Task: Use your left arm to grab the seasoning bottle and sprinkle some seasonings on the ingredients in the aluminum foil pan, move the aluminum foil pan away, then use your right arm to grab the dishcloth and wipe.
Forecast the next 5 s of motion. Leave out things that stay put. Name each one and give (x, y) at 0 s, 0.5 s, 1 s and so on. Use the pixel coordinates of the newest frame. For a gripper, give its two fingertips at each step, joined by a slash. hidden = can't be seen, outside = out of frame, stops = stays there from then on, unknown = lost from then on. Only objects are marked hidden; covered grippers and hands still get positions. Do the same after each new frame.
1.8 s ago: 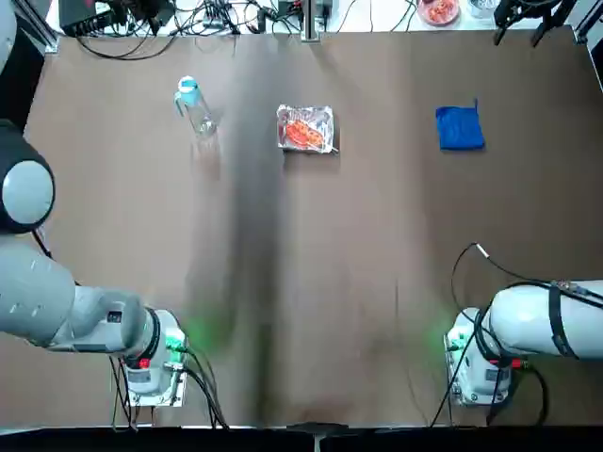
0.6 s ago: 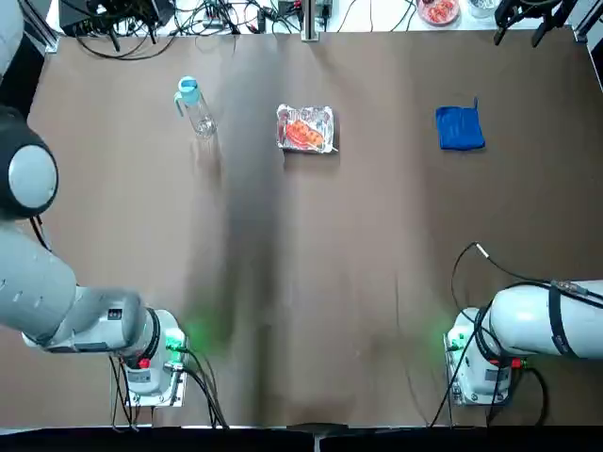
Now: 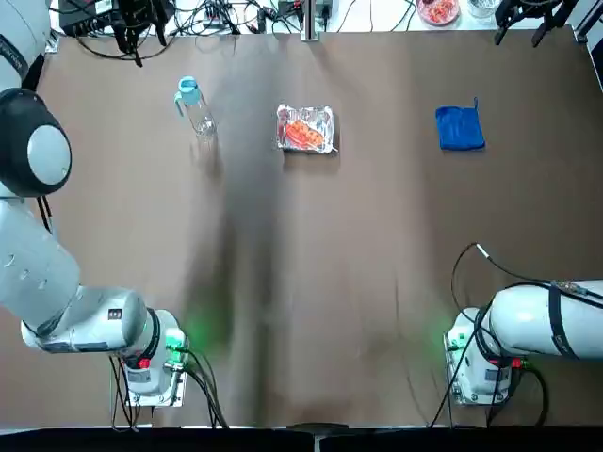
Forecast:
clear bottle with blue cap: (196, 107) (196, 107) (196, 107) (196, 107) (196, 107) (196, 107) (197, 107) (197, 105) (197, 98) (199, 89) (213, 75)
left gripper: (140, 66)/(165, 45) (153, 73)/(163, 48) (164, 89)/(169, 63) (171, 102)/(175, 78) (177, 114)/(180, 91) (179, 116)/(180, 100) (180, 117)/(180, 108) (180, 115)/(180, 107) (180, 109)/(180, 101) (182, 100)/(182, 92) (193, 85)/(194, 78)

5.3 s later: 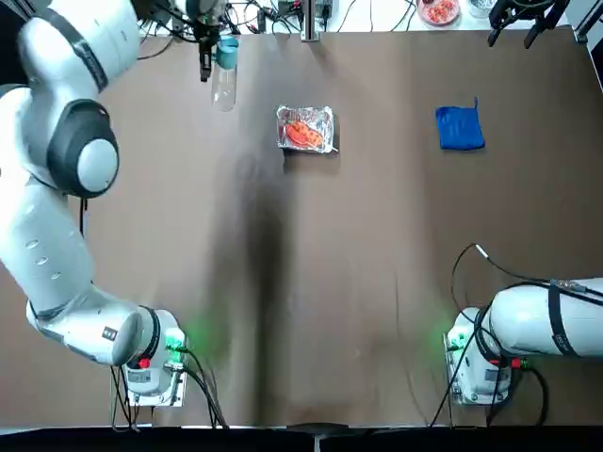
clear bottle with blue cap: (224, 73) (241, 77) (256, 80) (259, 93) (253, 105) (250, 107) (252, 102) (254, 95) (234, 68) (206, 34) (198, 57)
left gripper: (204, 81)/(206, 74) (220, 82)/(226, 76) (235, 82)/(241, 77) (239, 91)/(245, 86) (238, 99)/(244, 95) (238, 100)/(243, 95) (238, 96)/(243, 91) (236, 90)/(242, 85) (213, 65)/(217, 59) (181, 35)/(182, 28) (178, 61)/(179, 55)

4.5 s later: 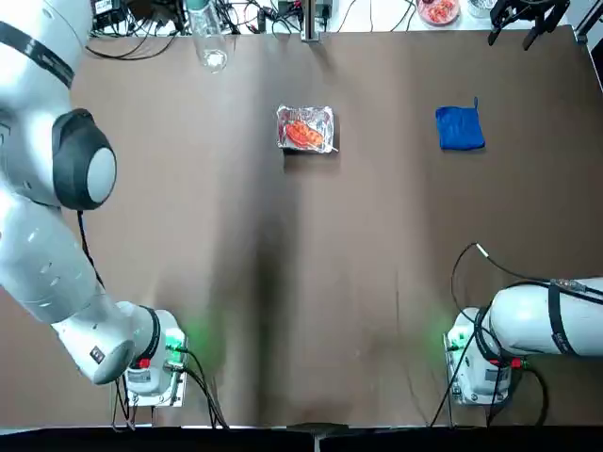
clear bottle with blue cap: (206, 33) (199, 55) (192, 77) (195, 93) (197, 109) stops
left gripper: (181, 33)/(182, 26) (178, 60)/(179, 53) (177, 85)/(178, 78) (179, 99)/(181, 93) (182, 114)/(184, 107) (179, 112)/(184, 97) (176, 109)/(184, 87) (167, 92)/(180, 67) (176, 80)/(198, 60) (210, 94)/(237, 82) (233, 110)/(261, 103)

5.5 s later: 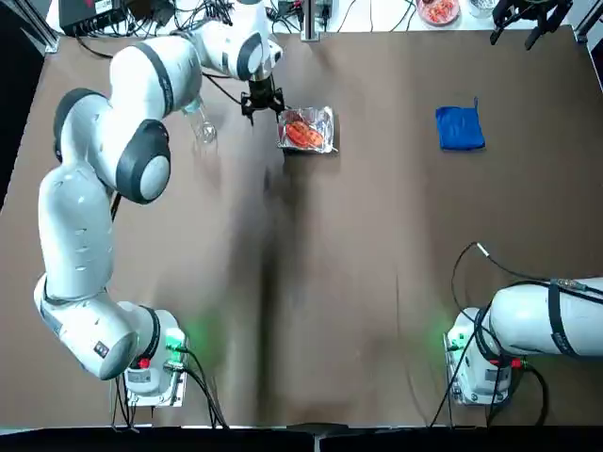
aluminum foil pan with food: (305, 129) (305, 129) (305, 129) (304, 131) (307, 130) (312, 136) (314, 173) (314, 214) (312, 231) (309, 243) (309, 243)
left gripper: (253, 125)/(280, 121) (262, 132)/(286, 128) (273, 135)/(282, 132) (277, 133)/(281, 132) (278, 130)/(282, 129) (282, 133)/(286, 132) (282, 165)/(286, 164) (281, 206)/(285, 206) (278, 226)/(286, 225) (273, 233)/(290, 231) (263, 187)/(290, 182)
right gripper: (492, 44)/(527, 50) (492, 44)/(527, 50) (492, 44)/(527, 50) (492, 44)/(527, 50) (492, 44)/(527, 50) (492, 44)/(526, 50) (490, 45)/(525, 50) (487, 47)/(521, 52) (465, 72)/(495, 76) (445, 101)/(471, 104) (449, 113)/(474, 112)

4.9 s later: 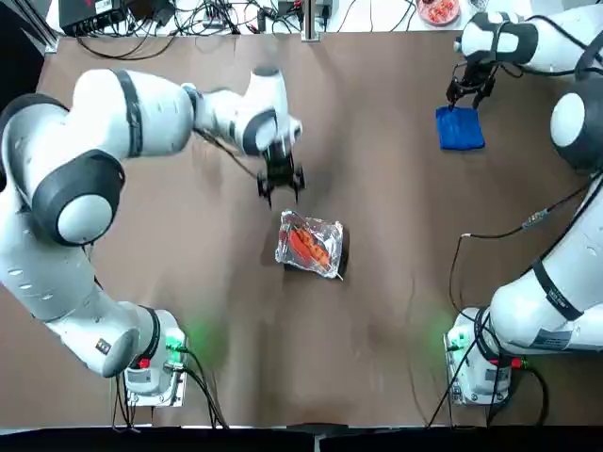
blue dishcloth: (460, 128) (460, 128) (460, 128) (461, 129) (458, 129) (441, 131) (396, 142) (350, 153) (325, 161) (323, 162) (312, 161)
left gripper: (270, 208)/(297, 202) (242, 129)/(270, 128) (212, 94)/(240, 99) (181, 66)/(210, 68) (156, 46)/(187, 47) (129, 33)/(164, 31) (126, 33)/(162, 29) stops
right gripper: (449, 110)/(474, 110) (448, 119)/(473, 118) (448, 125)/(470, 123) (452, 127)/(465, 126) (453, 124)/(458, 124) (436, 123)/(441, 123) (393, 131)/(398, 131) (351, 139)/(355, 139) (326, 146)/(330, 146) (323, 150)/(328, 151) (313, 152)/(318, 153)

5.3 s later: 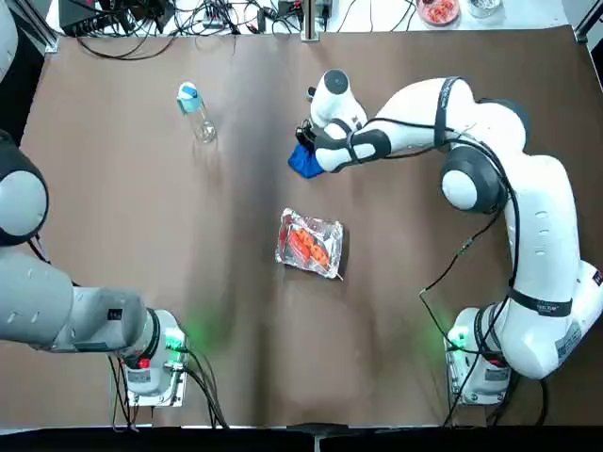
blue dishcloth: (306, 160) (318, 158) (339, 152) (334, 156) (310, 168) (320, 170) (347, 161) (337, 158) (307, 177) (324, 164) (340, 150)
right gripper: (307, 153)/(312, 154) (318, 149)/(323, 151) (338, 143)/(342, 144) (332, 146)/(337, 147) (310, 158)/(314, 159) (317, 159)/(322, 160) (345, 151)/(349, 151) (335, 148)/(340, 148) (305, 167)/(310, 168) (322, 153)/(327, 153) (339, 139)/(344, 139)

